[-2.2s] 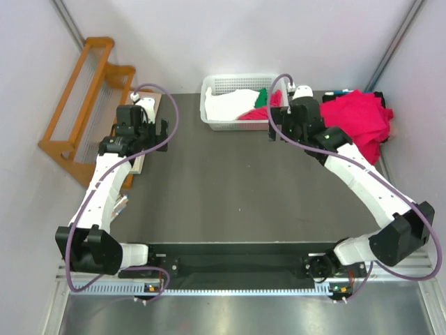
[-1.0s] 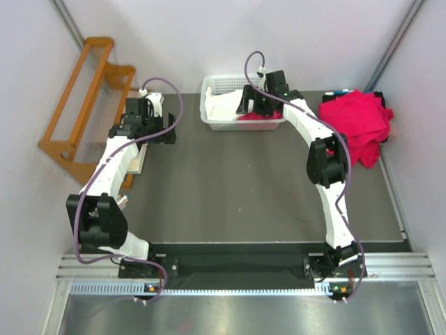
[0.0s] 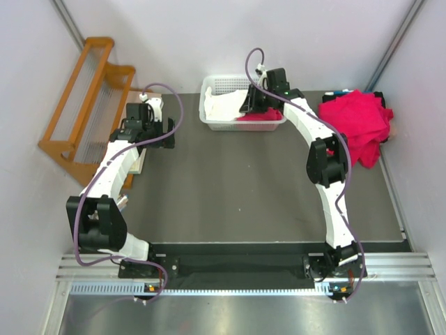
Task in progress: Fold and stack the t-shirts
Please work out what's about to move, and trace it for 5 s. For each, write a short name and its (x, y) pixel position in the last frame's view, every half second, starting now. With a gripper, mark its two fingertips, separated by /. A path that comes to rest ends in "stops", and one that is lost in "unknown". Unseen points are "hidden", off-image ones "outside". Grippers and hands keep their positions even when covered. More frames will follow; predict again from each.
white t-shirt: (229, 104) (229, 104) (222, 130) (231, 135) (281, 141) (290, 148) (250, 162) (236, 190) (235, 195) stops
robot's left gripper: (151, 140)/(174, 142) (149, 141)/(172, 142) (137, 141)/(158, 135) (143, 143)/(162, 137) (138, 136)/(159, 131) (137, 135)/(158, 131) (136, 134)/(158, 130) (137, 129)/(158, 126) (138, 128)/(159, 125) (159, 140)/(179, 140) (203, 165)/(221, 172)
robot's right gripper: (239, 112)/(243, 112) (243, 111)/(243, 111) (223, 98)/(223, 98) (231, 102)/(231, 102) (287, 116)/(287, 116) (302, 112)/(302, 112) (252, 134)/(252, 134) (210, 198)/(216, 193) (235, 151)/(255, 149) (250, 172)/(264, 172) (247, 169)/(260, 169)

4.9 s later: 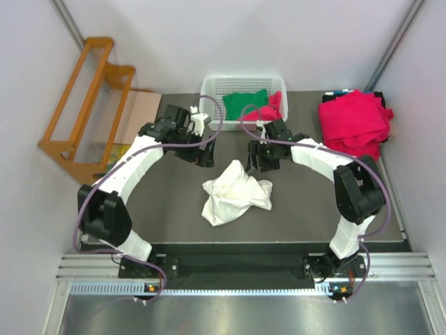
white t-shirt: (235, 195) (236, 196) (236, 196) (236, 197) (224, 181) (211, 168) (204, 177) (203, 177) (202, 177) (197, 165) (194, 156)
robot's left gripper: (196, 159)/(214, 166) (222, 166)/(240, 175) (223, 161)/(240, 171) (230, 174)/(247, 182) (236, 169)/(236, 169) (183, 137)/(183, 137) (185, 151)/(185, 151) (184, 151)/(184, 151) (181, 148)/(181, 148) (174, 105)/(174, 105) (179, 126)/(179, 126)
robot's right gripper: (247, 171)/(260, 170) (253, 176)/(266, 175) (254, 179)/(266, 178) (255, 180)/(267, 179) (260, 180)/(265, 180) (258, 180)/(265, 179) (245, 176)/(257, 177) (240, 173)/(245, 173) (243, 180)/(243, 180) (272, 114)/(272, 114) (231, 188)/(247, 186)

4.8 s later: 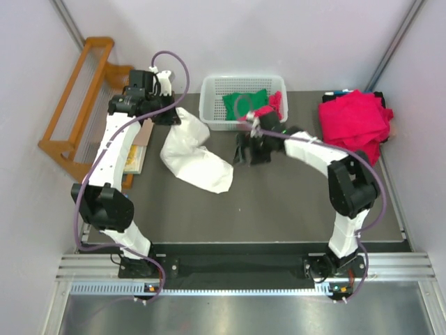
white t-shirt: (194, 156) (194, 157) (194, 157) (194, 158) (219, 142) (236, 129) (232, 142) (233, 165) (239, 190) stops
robot's left gripper: (180, 122)/(180, 122) (179, 128)/(179, 128) (179, 128)/(179, 128) (178, 131)/(178, 131) (176, 124)/(176, 124) (194, 99)/(194, 99) (191, 119)/(191, 119) (178, 179)/(193, 185) (168, 141)/(187, 147) (170, 153)/(188, 155) (174, 153)/(191, 155)
robot's right gripper: (234, 164)/(251, 164) (229, 183)/(243, 182) (222, 178)/(232, 177) (225, 179)/(225, 179) (265, 124)/(265, 124) (274, 113)/(274, 113) (286, 118)/(286, 118) (279, 181)/(279, 181) (274, 214)/(291, 216) (257, 167)/(268, 167) (257, 176)/(265, 176)

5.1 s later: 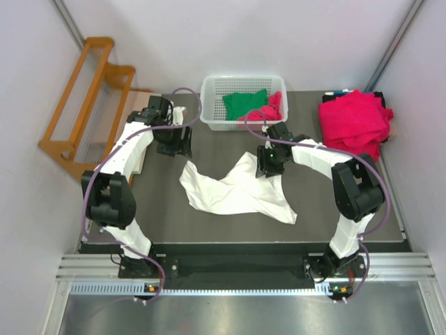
white t-shirt: (239, 191) (239, 191) (239, 191) (239, 191) (239, 191) (239, 192) (240, 192) (241, 191) (242, 188) (241, 161) (225, 178)
robot's left gripper: (175, 155)/(191, 157) (188, 161)/(188, 161) (189, 154)/(189, 154) (187, 153)/(187, 153) (182, 159)/(192, 160) (184, 171)/(195, 171) (193, 183)/(196, 183) (190, 182)/(200, 182) (193, 180)/(195, 180) (189, 136)/(191, 136) (179, 145)/(181, 146)
robot's right gripper: (257, 176)/(265, 176) (260, 176)/(260, 176) (263, 167)/(266, 167) (261, 176)/(273, 176) (257, 168)/(266, 168) (255, 167)/(261, 168) (258, 170)/(258, 170) (255, 170)/(263, 171) (259, 171)/(259, 171) (273, 122)/(273, 122) (284, 165)/(284, 165)

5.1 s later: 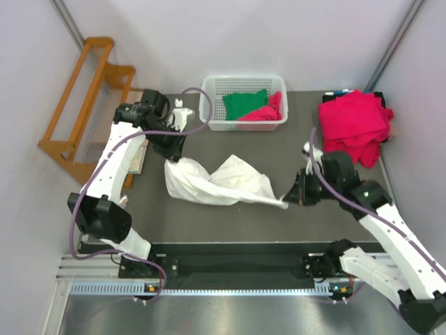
white t-shirt: (220, 184) (237, 215) (237, 215) (237, 215) (237, 215) (237, 215) (242, 213) (260, 203) (265, 202) stops
robot's left gripper: (177, 160)/(181, 162) (168, 167)/(180, 176) (168, 170)/(181, 176) (176, 168)/(189, 173) (180, 168)/(192, 172) (182, 164)/(195, 168) (183, 162)/(195, 167) (185, 163)/(197, 167) (218, 173)/(229, 181) (223, 162)/(235, 171) (232, 173)/(232, 173)
robot's right gripper: (284, 199)/(284, 199) (281, 247)/(295, 247) (248, 194)/(268, 191) (258, 161)/(276, 162) (258, 166)/(269, 168) (255, 170)/(260, 171) (253, 174)/(253, 174) (301, 157)/(301, 157) (290, 158)/(290, 158) (287, 159)/(287, 159) (286, 161)/(286, 161)

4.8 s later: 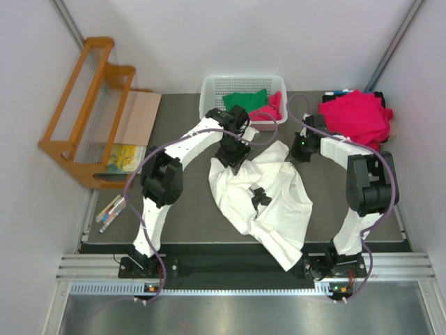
white t-shirt: (266, 201) (261, 200) (255, 200) (250, 202) (250, 202) (250, 202) (248, 199) (240, 201) stops
robot's left gripper: (228, 168)/(236, 174) (218, 165)/(218, 165) (166, 194)/(175, 202) (173, 179)/(187, 188) (187, 182)/(193, 185) (186, 197)/(196, 201) (193, 186)/(193, 186) (152, 196)/(154, 197) (145, 177)/(163, 184) (149, 196)/(165, 201) (148, 181)/(165, 186)

